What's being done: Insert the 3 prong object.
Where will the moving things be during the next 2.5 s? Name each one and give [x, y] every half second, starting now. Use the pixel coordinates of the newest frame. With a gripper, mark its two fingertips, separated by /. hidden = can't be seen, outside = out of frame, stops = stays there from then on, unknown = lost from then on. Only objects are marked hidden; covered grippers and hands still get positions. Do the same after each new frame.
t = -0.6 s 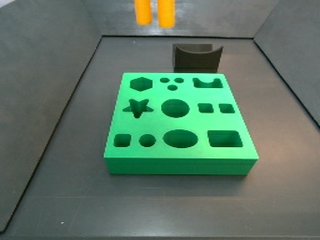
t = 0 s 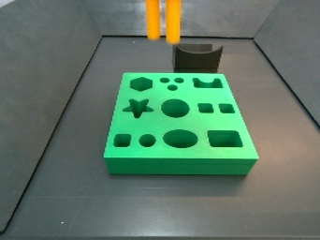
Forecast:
orange three-prong peg: [165, 11] [164, 34] [165, 50] [169, 56] [171, 60] [169, 70]
robot gripper: outside outside [146, 46]/[181, 51] [151, 51]/[184, 57] [155, 57]/[185, 66] [155, 68]/[182, 78]

